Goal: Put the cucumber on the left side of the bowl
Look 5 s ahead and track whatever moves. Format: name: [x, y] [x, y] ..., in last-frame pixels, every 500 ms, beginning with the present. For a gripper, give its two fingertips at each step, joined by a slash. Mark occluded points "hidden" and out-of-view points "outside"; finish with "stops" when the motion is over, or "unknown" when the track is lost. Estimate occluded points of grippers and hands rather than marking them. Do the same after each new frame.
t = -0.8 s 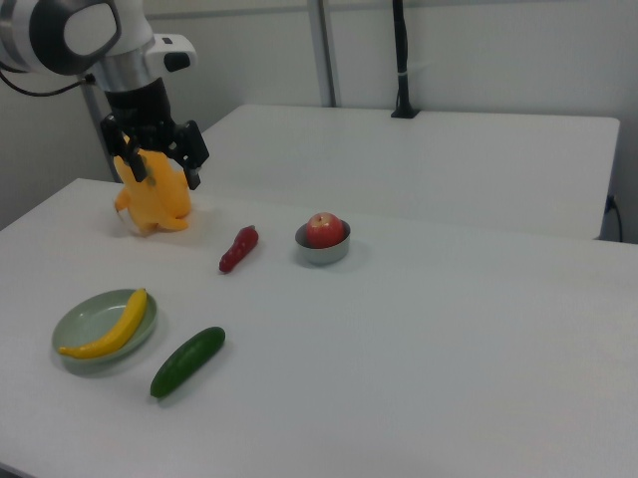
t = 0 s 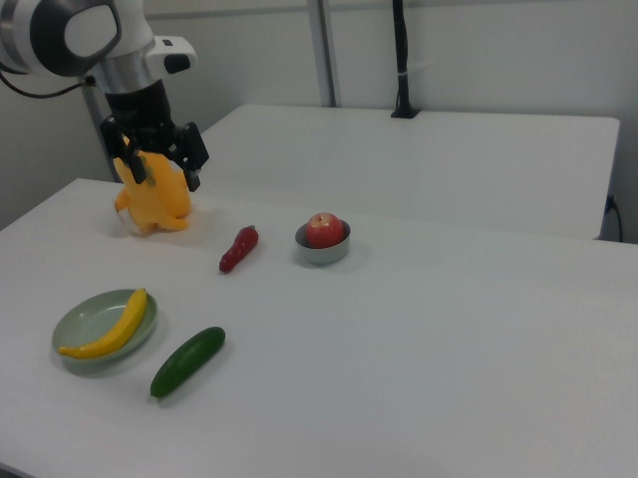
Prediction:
green cucumber: [187, 361] [187, 361] [187, 361] [187, 361] [187, 361] [190, 355] [195, 340] [205, 316] [236, 244] [252, 238] [267, 231]
gripper: [193, 189]/[145, 183] [182, 214]/[134, 208] [172, 263]/[124, 257] [173, 318]/[127, 309] [193, 344]/[149, 335] [205, 358]/[163, 348] [203, 364]/[180, 358] [218, 313]/[196, 309] [252, 239]/[231, 236] [272, 233]/[253, 232] [277, 232]/[258, 232]

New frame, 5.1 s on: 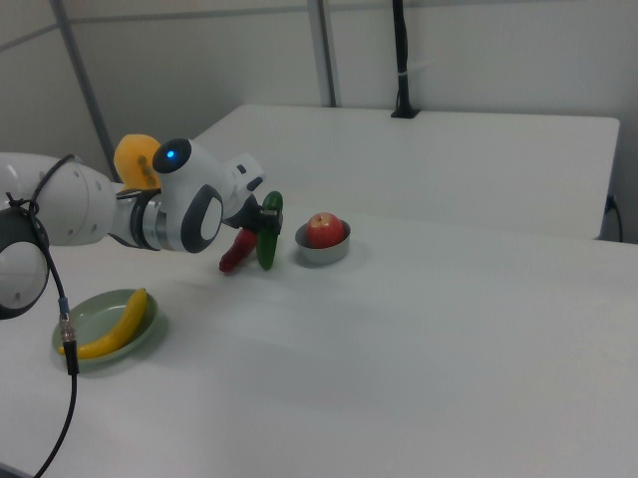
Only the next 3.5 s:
green cucumber: [269, 230] [275, 228] [282, 227] [282, 229] [279, 234] [276, 239] stops
gripper: [277, 232]/[259, 232] [281, 230]/[263, 230] [291, 228]/[273, 228] [295, 225]/[268, 226] [295, 201]/[263, 202] [281, 173]/[243, 174] [240, 166]/[200, 162] [178, 186]/[138, 174]

